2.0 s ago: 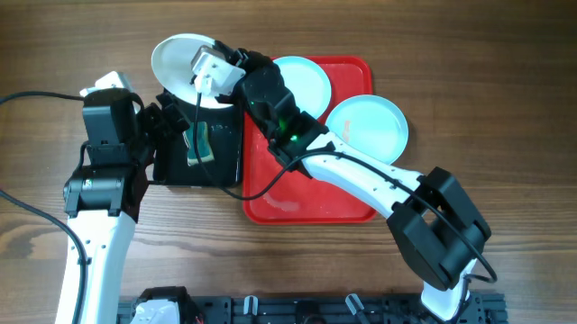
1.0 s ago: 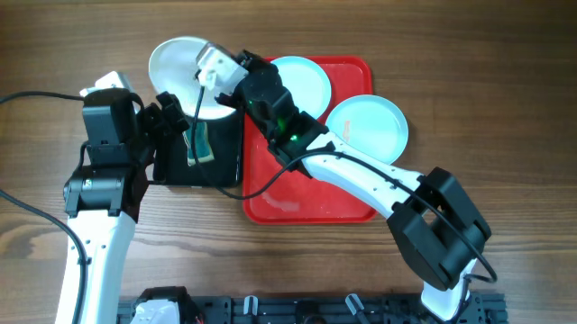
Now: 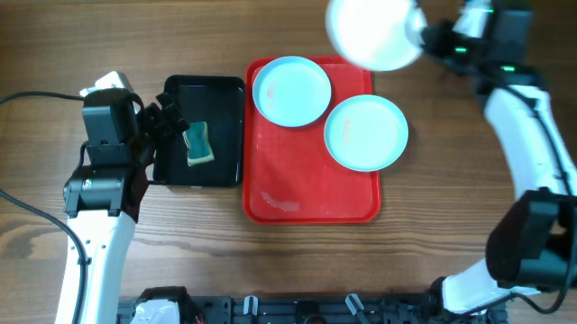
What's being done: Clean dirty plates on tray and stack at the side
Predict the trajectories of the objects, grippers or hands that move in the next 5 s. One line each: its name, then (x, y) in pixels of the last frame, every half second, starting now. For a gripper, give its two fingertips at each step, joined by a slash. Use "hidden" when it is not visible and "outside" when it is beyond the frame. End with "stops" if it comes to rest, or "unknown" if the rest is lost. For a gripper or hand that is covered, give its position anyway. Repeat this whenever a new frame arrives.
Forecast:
white plate: (376, 26) (461, 70) (448, 82) (436, 93) (431, 98) stops
robot's right gripper: (423, 33)/(423, 33) (505, 85)/(505, 85) (474, 105)/(474, 105) (450, 115)/(460, 123) (397, 172)/(407, 177) (376, 195)/(388, 199) (369, 201)/(380, 205) (369, 206)/(380, 210) (380, 109)/(396, 113) (371, 72)/(388, 76) (370, 75)/(388, 79)

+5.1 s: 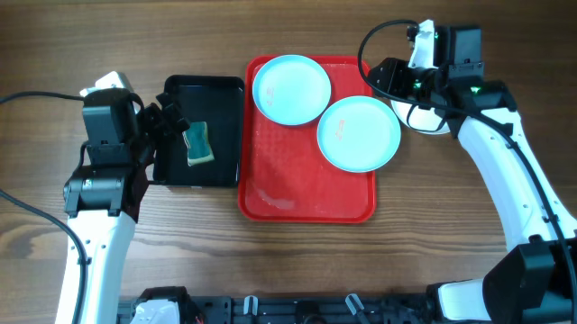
robot's right gripper: (370, 75)/(388, 79) (369, 75)/(389, 79) (371, 75)/(394, 80) (372, 76)/(394, 80) (371, 79)/(396, 82) (374, 81)/(401, 82) (374, 87)/(401, 89) (376, 121)/(397, 120) (395, 123)/(410, 124) (398, 133)/(400, 133) (390, 138)/(393, 138)

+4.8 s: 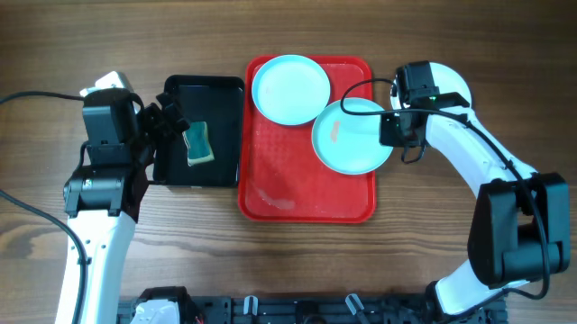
mint green plate: (353, 136) (347, 143) (336, 151) (325, 158) (319, 162) (319, 162) (319, 163) (318, 165) (316, 164) stops
green and yellow sponge: (198, 143) (198, 143) (198, 143) (198, 143) (198, 143) (198, 143) (198, 143) (199, 144) (197, 135) (189, 108) (188, 94)
robot's left gripper: (134, 124)/(175, 99) (134, 123)/(175, 98) (159, 136)/(198, 115) (171, 152)/(207, 133) (189, 142)/(217, 134) (193, 147)/(211, 143) (192, 142)/(209, 137) (193, 145)/(208, 141) (201, 141)/(201, 141) (190, 111)/(190, 111) (186, 92)/(186, 92)
robot's right gripper: (395, 136)/(395, 136) (378, 145)/(388, 145) (378, 148)/(379, 148) (357, 155)/(357, 155) (357, 155)/(357, 155) (357, 155)/(357, 155) (356, 155)/(357, 155) (350, 150)/(360, 148) (347, 147)/(348, 147) (337, 142)/(356, 137) (337, 132)/(360, 126)

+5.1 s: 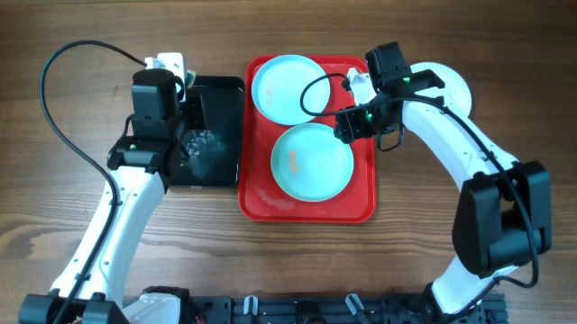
green and yellow sponge: (188, 93) (192, 93) (196, 94) (197, 93) (197, 89) (226, 103) (274, 137) (286, 152) (288, 155) (292, 158) (296, 159)
robot's left gripper: (186, 91)/(186, 91) (195, 95)/(195, 95) (196, 92)/(197, 92) (197, 97)/(198, 97) (195, 95)/(195, 95) (222, 109)/(222, 109) (290, 139)/(290, 139) (290, 153)/(290, 153) (289, 160)/(289, 159) (295, 161)/(296, 160) (297, 160)/(298, 160)
robot's right gripper: (337, 134)/(361, 127) (342, 140)/(368, 137) (352, 160)/(360, 160) (353, 160)/(354, 160) (349, 158)/(349, 158) stops

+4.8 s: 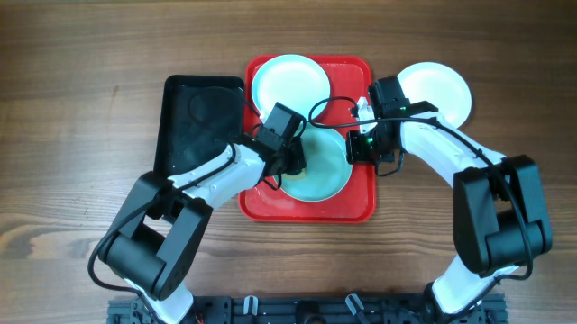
mint green plate: (311, 162) (310, 162) (305, 163) (302, 164) (301, 165) (299, 166) (298, 152) (296, 139) (288, 122) (253, 91) (218, 60)
green and yellow sponge: (294, 159) (306, 160) (321, 164) (298, 160) (252, 150) (207, 140) (204, 132) (200, 125) (196, 119) (187, 117) (178, 114)
robot's left gripper: (297, 160)/(297, 160) (309, 162)/(309, 162) (331, 167)/(331, 167) (295, 130)/(295, 130) (218, 129)/(218, 129) (208, 134)/(209, 134) (208, 127)/(208, 127) (199, 114)/(199, 114) (195, 117)/(195, 117) (181, 108)/(181, 108) (171, 113)/(171, 113)
robot's right gripper: (348, 158)/(349, 158) (346, 157)/(346, 157) (340, 159)/(341, 159) (336, 160)/(337, 160) (329, 160)/(341, 160) (329, 160)/(341, 160) (333, 162)/(338, 161) (339, 149)/(339, 149) (334, 119)/(334, 119) (285, 68)/(285, 68) (243, 43)/(243, 43)

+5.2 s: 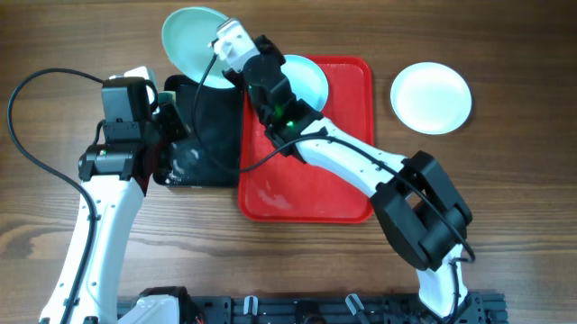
mint green plate: (204, 48) (198, 37) (203, 35) (204, 47) (215, 80) (274, 61) (361, 51) (427, 62) (431, 77) (432, 90) (431, 97)
robot's right gripper: (238, 29)/(238, 29) (222, 17)/(222, 17) (219, 18)/(219, 18) (220, 26)/(221, 26) (237, 63)/(237, 63) (311, 43)/(311, 43) (418, 43)/(418, 43) (472, 69)/(472, 69) (475, 91)/(475, 91) (456, 94)/(478, 103) (361, 80)/(382, 82)

